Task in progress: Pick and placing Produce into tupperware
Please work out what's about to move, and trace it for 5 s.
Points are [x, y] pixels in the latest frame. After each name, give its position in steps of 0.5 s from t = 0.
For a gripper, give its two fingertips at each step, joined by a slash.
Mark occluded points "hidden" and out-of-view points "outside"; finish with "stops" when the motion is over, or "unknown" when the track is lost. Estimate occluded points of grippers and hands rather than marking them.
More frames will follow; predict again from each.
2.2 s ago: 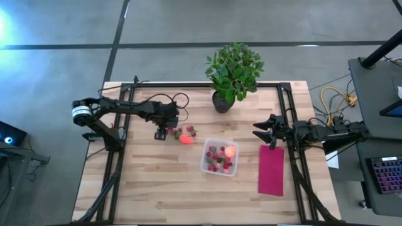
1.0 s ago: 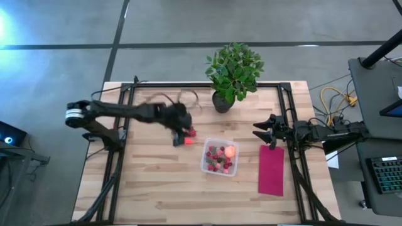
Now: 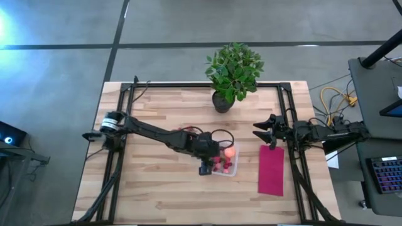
toy carrot: hidden hidden hidden [184, 138] [185, 139] [187, 137] [203, 144] [218, 152] [220, 155] stops
robot's left gripper: [216, 151]/[216, 161] [186, 141]/[186, 152] [186, 134]/[185, 145] [188, 131]/[187, 142] [188, 134]/[186, 144] [187, 136]/[186, 141] [205, 140]/[203, 146] [222, 147]/[221, 155] [192, 134]/[193, 146] [176, 129]/[176, 139] [176, 124]/[176, 134]

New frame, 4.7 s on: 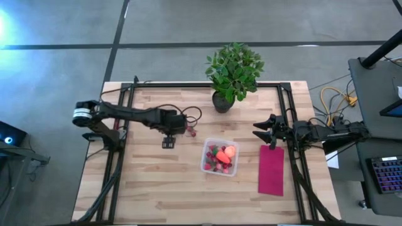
robot's left gripper: [177, 127]/[176, 137] [177, 124]/[177, 134] [177, 128]/[177, 137] [177, 130]/[177, 135] [189, 129]/[189, 134] [210, 144]/[208, 149] [200, 136]/[200, 146] [177, 126]/[183, 131] [180, 124]/[187, 129] [178, 127]/[183, 131] [181, 128]/[183, 130]

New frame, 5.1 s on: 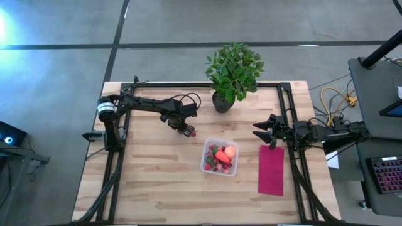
red strawberry: hidden hidden hidden hidden hidden [190, 129] [189, 129] [189, 129] hidden hidden [212, 166]
robot's left gripper: [181, 128]/[183, 130] [200, 138]/[202, 140] [220, 146]/[222, 149] [196, 133]/[198, 141] [189, 122]/[189, 130] [193, 122]/[191, 130] [194, 124]/[193, 131] [194, 122]/[194, 127] [212, 140]/[210, 146] [220, 151]/[220, 156] [218, 147]/[219, 154]

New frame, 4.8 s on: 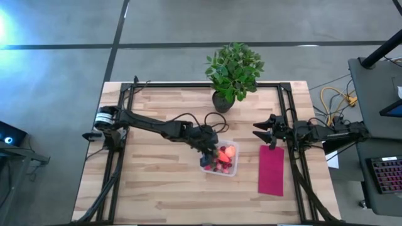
robot's left gripper: [217, 149]/[218, 155] [199, 138]/[199, 148] [195, 125]/[197, 133] [193, 129]/[197, 135] [192, 126]/[196, 132] [190, 130]/[196, 135] [192, 131]/[195, 134] [198, 132]/[200, 134] [224, 146]/[224, 149] [220, 142]/[222, 150] [192, 141]/[193, 151]

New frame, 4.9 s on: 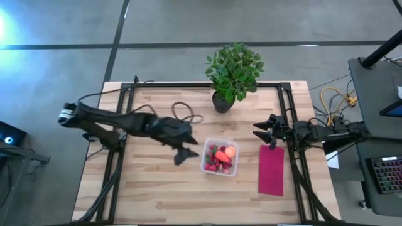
robot's left gripper: [198, 140]/[199, 150] [177, 128]/[174, 138] [168, 116]/[165, 124] [166, 117]/[165, 125] [170, 115]/[168, 120] [161, 106]/[157, 116] [155, 100]/[155, 111] [123, 98]/[125, 112] [118, 122]/[112, 137] [132, 99]/[131, 112] [134, 113]/[126, 127]

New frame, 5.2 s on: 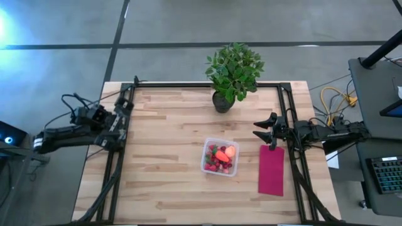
robot's left gripper: [131, 117]/[124, 131] [123, 114]/[116, 129] [115, 115]/[108, 130] [133, 120]/[127, 134] [150, 121]/[146, 133] [152, 123]/[150, 134] [158, 128]/[155, 138] stops

